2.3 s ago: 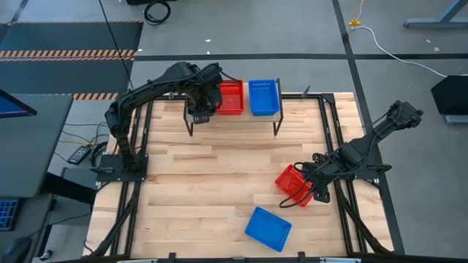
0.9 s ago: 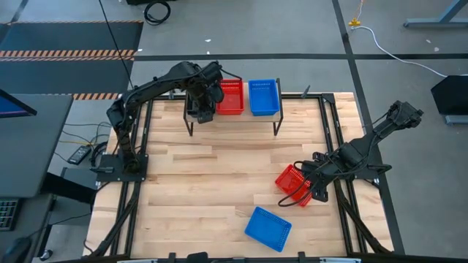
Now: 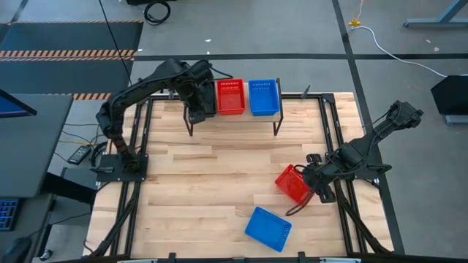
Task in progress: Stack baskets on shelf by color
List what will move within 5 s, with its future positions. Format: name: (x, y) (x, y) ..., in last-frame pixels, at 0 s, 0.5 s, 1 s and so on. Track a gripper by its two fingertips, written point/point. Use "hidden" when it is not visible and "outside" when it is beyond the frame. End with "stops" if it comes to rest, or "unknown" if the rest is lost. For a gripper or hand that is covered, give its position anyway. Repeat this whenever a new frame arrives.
red plastic basket: (296, 186) (296, 186) (297, 185) (295, 181) (273, 149) (248, 113) (230, 88) (231, 91) (231, 97) stops
robot's left gripper: (201, 111)/(202, 117) (199, 120)/(201, 126) (213, 144)/(217, 149) (216, 152)/(219, 158) (217, 140)/(221, 146) (215, 117)/(219, 124) (212, 108)/(216, 115) (209, 109)/(213, 117) (209, 109)/(213, 117) (211, 110)/(215, 116) (215, 127)/(220, 133)
robot's right gripper: (311, 192)/(307, 180) (317, 202)/(311, 192) (310, 203)/(305, 193) (303, 201)/(303, 200) (281, 177)/(281, 177) (248, 128)/(248, 128) (231, 110)/(231, 110) (231, 109)/(231, 108) (232, 110)/(232, 103) (260, 132)/(259, 124) (285, 174)/(281, 166)

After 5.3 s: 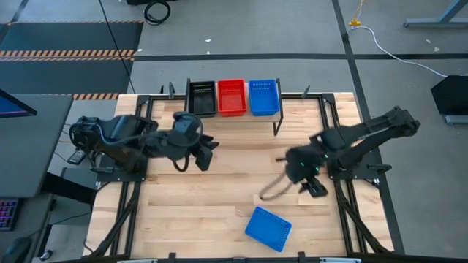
blue plastic basket: (268, 229) (268, 229) (268, 229) (268, 229) (267, 228) (266, 228) (264, 227) (262, 226) (261, 226) (263, 223) (265, 209)
robot's left gripper: (213, 138)/(219, 143) (229, 159)/(235, 164) (248, 175)/(254, 180) (260, 178)/(266, 183) (259, 186)/(265, 191) (259, 186)/(264, 192) (261, 185)/(266, 189) stops
robot's right gripper: (300, 193)/(295, 185) (303, 220)/(297, 212) (303, 234)/(296, 226) (294, 245)/(287, 237) (297, 246)/(289, 239) (294, 241)/(288, 235) (287, 233)/(286, 233) (284, 228)/(284, 228) (290, 236)/(284, 228) (286, 232)/(278, 223) (278, 222)/(276, 219)

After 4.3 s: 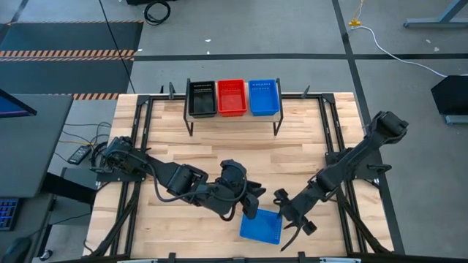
blue plastic basket: (261, 226) (267, 218) (264, 189) (264, 131) (268, 94) (269, 85) (266, 92) (264, 96) stops
robot's left gripper: (261, 185)/(266, 189) (261, 185)/(266, 189) (262, 183)/(266, 187) (265, 167)/(269, 172) (254, 109)/(258, 116) (244, 82)/(247, 88) (243, 81)/(246, 87) (243, 83)/(245, 89) (228, 87)/(230, 92) (206, 101)/(206, 101) (192, 129)/(192, 129)
robot's right gripper: (285, 229)/(278, 220) (282, 227)/(276, 220) (274, 214)/(274, 214) (268, 155)/(268, 155) (267, 114)/(267, 114) (269, 110)/(269, 109) (270, 110)/(270, 107) (270, 107)/(271, 102) (278, 107)/(279, 103) (295, 118)/(295, 118) (293, 131)/(293, 131)

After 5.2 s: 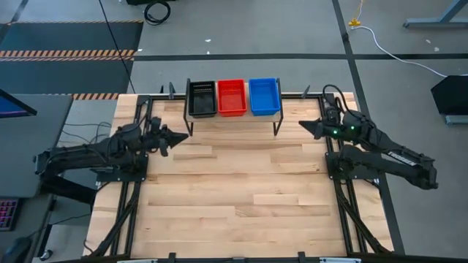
robot's left gripper: (189, 135)/(189, 135) (187, 143)/(187, 143) (187, 146)/(187, 147) (187, 150)/(187, 151) (187, 147)/(187, 148) stops
robot's right gripper: (298, 122)/(298, 122) (295, 135)/(295, 135) (293, 135)/(293, 135) (288, 158)/(288, 158) (287, 164)/(287, 164) (287, 164)/(287, 163) (286, 158)/(285, 157) stops

